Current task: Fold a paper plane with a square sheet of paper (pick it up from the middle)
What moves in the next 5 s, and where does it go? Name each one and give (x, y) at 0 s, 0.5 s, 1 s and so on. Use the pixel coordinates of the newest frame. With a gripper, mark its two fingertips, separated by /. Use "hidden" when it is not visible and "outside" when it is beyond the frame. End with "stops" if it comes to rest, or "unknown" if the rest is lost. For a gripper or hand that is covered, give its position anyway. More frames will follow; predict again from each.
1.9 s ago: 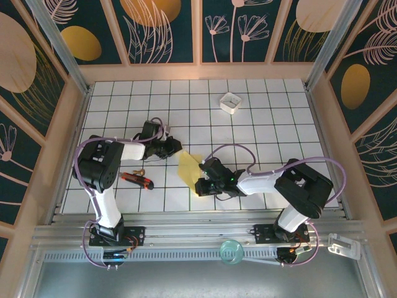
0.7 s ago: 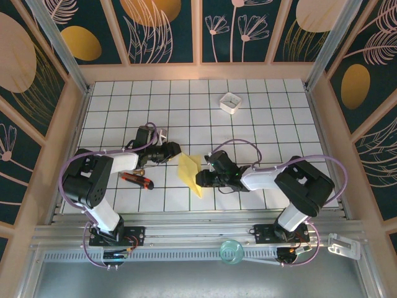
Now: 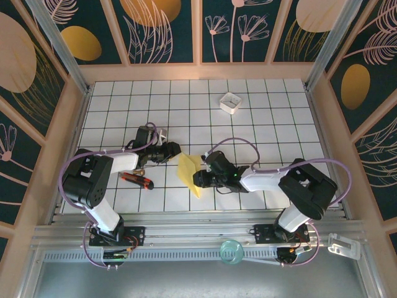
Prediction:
yellow folded paper: (189, 172) (189, 172) (223, 146) (228, 149) (206, 166) (215, 159) (238, 143) (242, 144) (220, 156) (204, 160) (200, 160)
robot's left gripper: (177, 154)/(181, 150) (177, 154)/(181, 151) (175, 147)/(180, 144) (163, 143)/(168, 139) (158, 142)/(163, 137) (160, 142)/(165, 138) (160, 142)/(165, 138) (160, 142)/(165, 138) (160, 142)/(165, 137) (160, 142)/(165, 137) (165, 152)/(169, 147)
robot's right gripper: (195, 179)/(200, 179) (196, 180)/(196, 180) (225, 153)/(225, 153) (231, 159)/(231, 159) (203, 176)/(206, 174) (208, 169)/(209, 169) (239, 150)/(239, 150) (243, 154)/(243, 154) (220, 164)/(220, 164) (198, 171)/(200, 169) (189, 161)/(194, 159)

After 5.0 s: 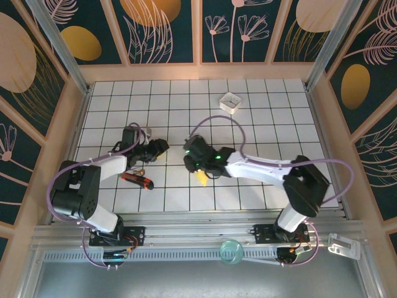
yellow folded paper: (200, 160) (200, 160) (204, 159) (208, 159) (210, 159) (209, 159) (207, 160) (206, 161) stops
robot's left gripper: (164, 151)/(169, 147) (193, 167)/(198, 164) (203, 163)/(203, 163) (200, 163)/(204, 163) (204, 168)/(206, 168) (206, 167)/(206, 167) (201, 168)/(201, 168) (201, 171)/(201, 170) stops
robot's right gripper: (188, 161)/(194, 160) (217, 156)/(222, 156) (219, 157)/(224, 157) (222, 159)/(227, 160) (228, 155)/(233, 156) (229, 156)/(234, 156) (229, 156)/(234, 157) (219, 160)/(225, 161) (214, 165)/(219, 166) (214, 165)/(216, 166) (215, 166)/(215, 166)

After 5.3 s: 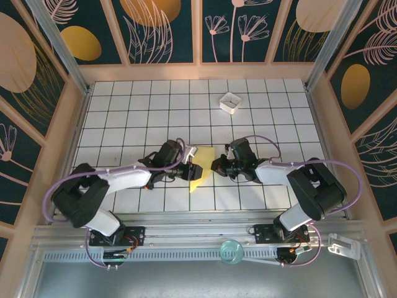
yellow folded paper: (202, 165) (202, 165) (203, 165) (203, 164) (203, 164) (203, 164) (206, 165) (211, 167) stops
robot's left gripper: (197, 170)/(202, 172) (196, 177)/(203, 182) (197, 175)/(206, 182) (197, 172)/(206, 179) (198, 173)/(203, 176) (200, 174)/(202, 176) (201, 175)/(202, 176) (201, 179)/(202, 179) (204, 180)/(205, 181) stops
robot's right gripper: (211, 168)/(211, 168) (211, 169)/(211, 169) (211, 167)/(211, 167) (210, 167)/(210, 167) (210, 167)/(210, 167) (211, 168)/(211, 168) (211, 166)/(213, 169) (226, 156)/(229, 159) (228, 156)/(232, 158) (222, 156)/(228, 160) (222, 160)/(228, 164)

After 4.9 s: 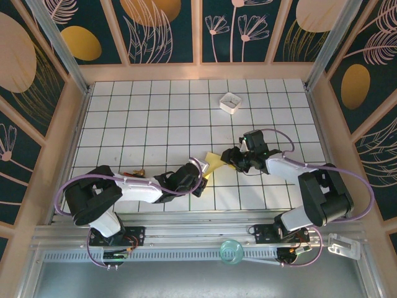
robot's left gripper: (205, 180)/(205, 180) (205, 180)/(205, 180) (204, 180)/(205, 180) (203, 179)/(205, 180) (197, 179)/(201, 182) (197, 181)/(199, 182) (200, 184)/(202, 186) (201, 180)/(206, 183) (201, 179)/(205, 182) (203, 181)/(203, 181) (204, 182)/(204, 182)
robot's right gripper: (222, 160)/(228, 164) (222, 159)/(227, 163) (220, 157)/(220, 157) (220, 158)/(220, 158) (218, 157)/(218, 157) (218, 157)/(218, 157) (218, 159)/(218, 159) (218, 159)/(218, 159) (218, 160)/(218, 160) stops

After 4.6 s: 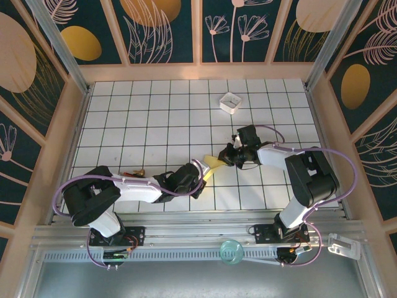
robot's right gripper: (218, 160)/(218, 160) (220, 158)/(223, 160) (222, 150)/(227, 152) (223, 150)/(228, 152) (219, 153)/(225, 155) (216, 158)/(220, 159) (209, 164)/(210, 164) (203, 172)/(203, 172) (203, 173)/(203, 173) (205, 169)/(205, 169) (206, 170)/(206, 170)

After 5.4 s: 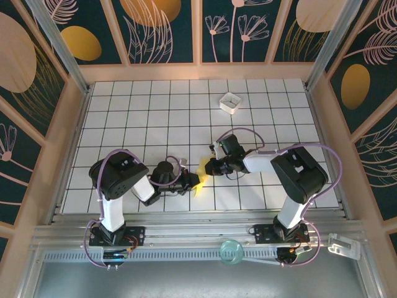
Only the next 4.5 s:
robot's left gripper: (202, 182)/(203, 181) (202, 182)/(203, 182) (198, 183)/(201, 180) (193, 183)/(198, 181) (199, 184)/(200, 183) stops
robot's right gripper: (206, 171)/(206, 171) (206, 171)/(206, 171) (206, 171)/(206, 171) (206, 171)/(206, 171) (206, 171)/(206, 171) (207, 165)/(209, 165) (210, 163)/(214, 163) (220, 160)/(228, 161) (206, 164)/(210, 164) (212, 172)/(214, 172)

